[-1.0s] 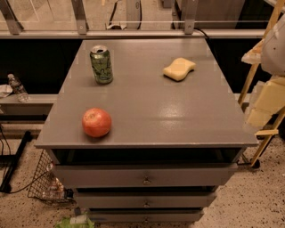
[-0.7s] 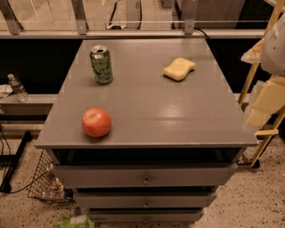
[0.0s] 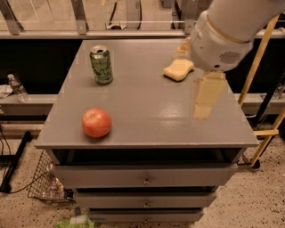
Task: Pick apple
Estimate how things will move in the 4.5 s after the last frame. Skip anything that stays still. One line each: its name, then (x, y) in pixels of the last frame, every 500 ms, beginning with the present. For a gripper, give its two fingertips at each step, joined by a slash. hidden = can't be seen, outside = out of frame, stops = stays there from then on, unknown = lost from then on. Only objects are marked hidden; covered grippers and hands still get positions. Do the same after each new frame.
red apple: (97, 122) (97, 122) (97, 122) (97, 122) (97, 122) (96, 122) (96, 122) (96, 120) (98, 115) (100, 111)
robot gripper: (198, 124)/(175, 57) (169, 130)/(143, 65) (160, 133)/(133, 72) (146, 138)/(119, 82) (130, 141)/(102, 91) (119, 141)/(93, 97) (110, 137)/(91, 105) (105, 133)/(91, 109) (107, 128)/(93, 105) (108, 125)/(94, 101)

